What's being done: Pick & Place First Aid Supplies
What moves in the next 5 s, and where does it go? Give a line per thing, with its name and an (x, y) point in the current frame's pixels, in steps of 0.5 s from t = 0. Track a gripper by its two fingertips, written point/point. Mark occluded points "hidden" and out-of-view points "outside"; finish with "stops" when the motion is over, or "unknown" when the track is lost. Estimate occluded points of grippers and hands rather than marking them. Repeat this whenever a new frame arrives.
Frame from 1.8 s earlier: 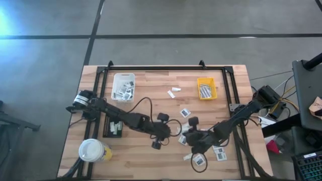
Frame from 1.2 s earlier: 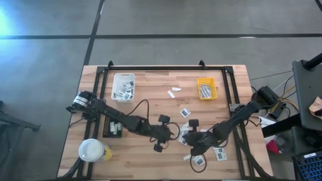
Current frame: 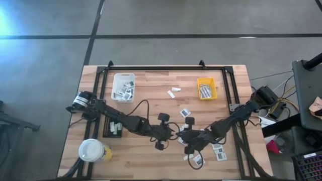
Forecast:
small white bandage packet: (176, 133) (176, 133) (173, 132) (161, 129) hidden hidden hidden hidden hidden hidden hidden
robot's left gripper: (175, 130)/(174, 134) (174, 132)/(174, 133) (173, 131)/(173, 131) (160, 123)/(160, 123) (143, 121)/(143, 121) (127, 120)/(127, 120) (118, 125)/(118, 125) (114, 124)/(114, 124) (115, 125)/(115, 125) (112, 122)/(115, 125) (113, 121)/(116, 125)

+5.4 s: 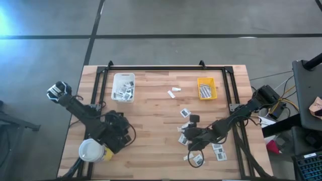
square wipe packet: (185, 113) (185, 113) (185, 113) (185, 113) (185, 113) (185, 113) (184, 113) (180, 116) (176, 122) stops
robot's left gripper: (128, 121)/(130, 125) (147, 122)/(148, 127) (158, 121)/(159, 126) (166, 114)/(168, 119) (180, 115)/(180, 119) (173, 112)/(174, 116) (165, 110)/(165, 114) (158, 113)/(158, 117) (158, 115)/(158, 120) (165, 118)/(165, 123) (172, 120)/(171, 124)
robot's right gripper: (182, 132)/(182, 129) (184, 130)/(184, 128) (185, 128)/(185, 126) (185, 122)/(186, 121) (186, 115)/(187, 114) (188, 114)/(189, 113) (187, 113)/(188, 112) (182, 117)/(183, 116) (177, 124)/(178, 123) (180, 124)/(181, 123) (187, 128)/(187, 126)

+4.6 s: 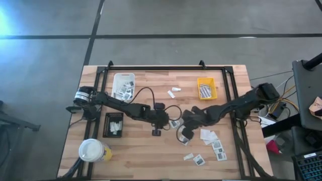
robot's left gripper: (167, 120)/(167, 124) (172, 120)/(171, 124) (173, 123)/(173, 123) (173, 123)/(173, 123) (172, 121)/(172, 121) (171, 121)/(171, 121) (170, 122)/(170, 122) (171, 122)/(171, 122) (171, 122)/(171, 122) (173, 122)/(173, 122) (174, 122)/(174, 122)
robot's right gripper: (183, 125)/(184, 123) (187, 129)/(188, 127) (183, 130)/(183, 128) (186, 127)/(186, 125) (186, 127)/(186, 125) (184, 129)/(183, 127) (181, 128)/(179, 125) (179, 125)/(178, 122) (179, 122)/(177, 120) (177, 124)/(177, 124) (178, 126)/(178, 126)

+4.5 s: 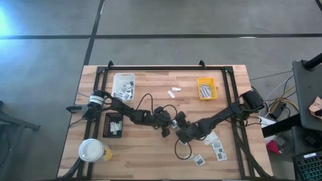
square wipe packet: (174, 123) hidden hidden hidden (184, 131) (181, 131) (177, 130) (176, 130) (176, 130) (171, 128) (154, 123)
robot's left gripper: (173, 122)/(173, 122) (174, 122)/(174, 122) (170, 121)/(170, 121) (171, 124)/(171, 124) (172, 129)/(172, 129) (174, 127)/(174, 131) (174, 127)/(174, 132) (174, 128)/(174, 131) (174, 130)/(174, 130) (171, 127)/(171, 127) (155, 109)/(155, 109)
robot's right gripper: (177, 124)/(177, 124) (178, 126)/(178, 126) (183, 127)/(183, 127) (186, 128)/(186, 128) (186, 131)/(186, 131) (183, 133)/(183, 133) (179, 131)/(179, 131) (178, 131)/(178, 131) (178, 131)/(178, 131) (180, 132)/(180, 128) (184, 134)/(185, 130)

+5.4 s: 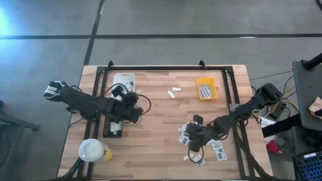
robot's left gripper: (137, 93)/(137, 93) (127, 89)/(127, 89) (124, 92)/(124, 92) (122, 92)/(122, 92) (122, 92)/(122, 92) (123, 89)/(126, 90) (140, 90)/(143, 92) (161, 112)/(162, 116) (170, 121)/(170, 125) (176, 127)/(176, 127) (179, 128)/(179, 128)

